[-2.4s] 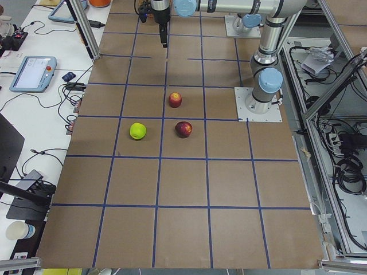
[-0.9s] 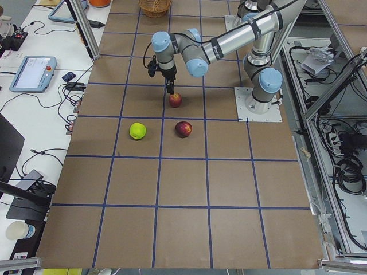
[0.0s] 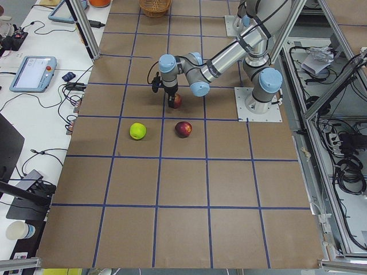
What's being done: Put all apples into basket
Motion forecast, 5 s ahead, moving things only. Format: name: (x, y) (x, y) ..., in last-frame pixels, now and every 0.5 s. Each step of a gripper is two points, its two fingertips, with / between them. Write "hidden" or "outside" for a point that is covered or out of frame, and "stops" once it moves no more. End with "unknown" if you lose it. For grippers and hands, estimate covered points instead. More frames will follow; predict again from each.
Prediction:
red-yellow apple: (175, 100) (171, 88) (170, 73) (174, 53) (175, 54) (175, 54) (175, 54) (175, 54) (175, 54) (175, 54) hidden
dark red apple: (183, 129) (183, 129) (183, 129) (183, 129) (183, 129) (183, 129) (183, 129) (183, 129) (184, 129) (184, 125) (178, 107)
robot's left gripper: (173, 108)/(174, 95) (173, 104)/(174, 94) (168, 76)/(168, 67) (174, 59)/(175, 50) (175, 59)/(175, 49) (167, 61)/(168, 51) (164, 90)/(168, 78) (172, 127)/(179, 113) (180, 133)/(186, 120) (182, 134)/(187, 122) (176, 128)/(182, 116)
robot's right gripper: outside outside outside outside outside outside (173, 1)/outside (172, 16)/(176, 10) (170, 41)/(176, 34) (170, 53)/(176, 45) (172, 58)/(177, 50)

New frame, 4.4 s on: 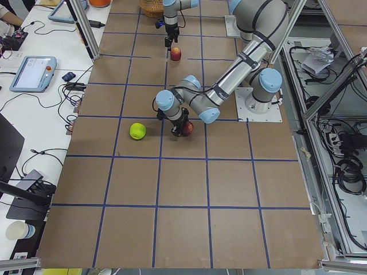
red-yellow apple: (175, 54) hidden hidden hidden hidden hidden hidden hidden hidden (157, 2) hidden
dark red apple: (185, 128) (179, 111) (173, 93) (170, 77) (168, 63) (166, 51) (167, 54) stops
robot's left gripper: (181, 134)/(187, 121) (178, 131)/(184, 119) (168, 106)/(174, 94) (167, 82)/(171, 71) (164, 63)/(166, 53) (165, 57)/(166, 48) (167, 58)/(168, 49) (164, 57)/(165, 47) (159, 64)/(159, 53) (149, 89)/(152, 77) (141, 114)/(147, 102)
robot's right gripper: (170, 51)/(176, 44) (171, 58)/(177, 50) (171, 59)/(176, 52) (163, 38)/(168, 32) (156, 4)/outside outside outside (155, 4)/outside (155, 2)/outside (153, 1)/outside (157, 29)/(160, 21)

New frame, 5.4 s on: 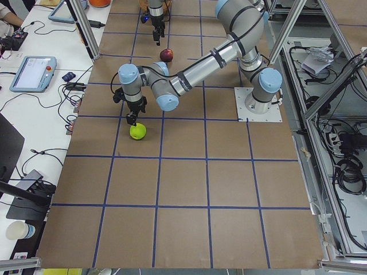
dark red apple: (166, 56) (166, 56) (166, 56) (162, 42) (156, 24) (155, 9) (157, 2) hidden hidden hidden hidden
green apple: (138, 131) (137, 132) (137, 133) (138, 126) (139, 115) (143, 94) (152, 63) (159, 47) (162, 50) stops
robot's left gripper: (135, 125)/(143, 113) (130, 133)/(140, 121) (132, 139)/(141, 127) (133, 140)/(142, 128) (135, 133)/(142, 123) (140, 104)/(146, 94) (151, 67)/(154, 57) (160, 52)/(161, 44) (164, 57)/(165, 48) (160, 54)/(161, 43) (156, 43)/(158, 32)
robot's right gripper: (159, 46)/(163, 39) (165, 55)/(169, 47) (166, 59)/(170, 52) (167, 60)/(171, 53) (160, 44)/(164, 39) (152, 2)/outside outside outside outside outside outside

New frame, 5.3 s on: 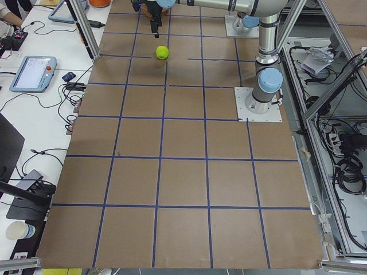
robot's left gripper: (158, 38)/(160, 28) (164, 41)/(166, 31) (168, 42)/(169, 31) (168, 41)/(170, 30) (170, 45)/(171, 35) (169, 48)/(170, 37) (166, 51)/(168, 40) (166, 53)/(167, 42) (166, 52)/(167, 42) (165, 50)/(166, 39) (165, 49)/(166, 39)
robot's right gripper: (155, 13)/(160, 6) (159, 41)/(165, 34) (161, 52)/(167, 44) (159, 58)/(165, 50) (161, 60)/(165, 54) (153, 40)/(158, 35) (151, 2)/outside (149, 1)/outside (153, 6)/outside outside outside

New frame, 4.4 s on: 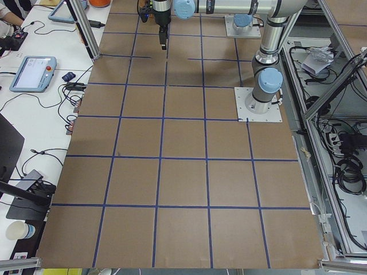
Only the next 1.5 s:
robot's right gripper: (155, 3)/outside outside outside outside

